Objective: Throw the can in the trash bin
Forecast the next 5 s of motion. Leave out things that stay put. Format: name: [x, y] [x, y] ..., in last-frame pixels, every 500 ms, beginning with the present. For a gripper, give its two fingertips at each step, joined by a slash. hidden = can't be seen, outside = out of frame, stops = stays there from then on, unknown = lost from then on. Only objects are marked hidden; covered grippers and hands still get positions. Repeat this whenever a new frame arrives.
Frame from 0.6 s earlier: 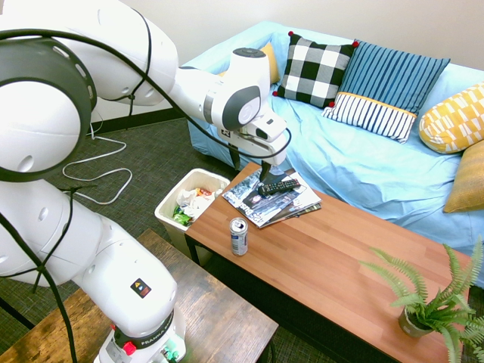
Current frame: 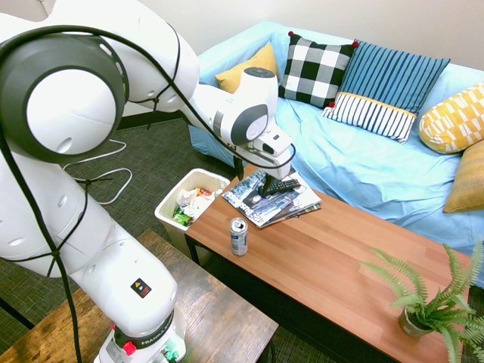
silver and blue drink can: [239, 237] [239, 237] [239, 237] [239, 237] [239, 237] [239, 237] [240, 237] [228, 203] [211, 163] [190, 163] [188, 169]
gripper: [265, 191]/[244, 179] [259, 204]/[238, 192] [253, 213]/[232, 202] [250, 231]/[230, 220] [248, 242]/[228, 230] [250, 241]/[230, 229] [249, 240]/[232, 230] [243, 219]/[232, 213] [218, 161]/[207, 158] [194, 159]/[184, 158] [191, 168]/[181, 167]

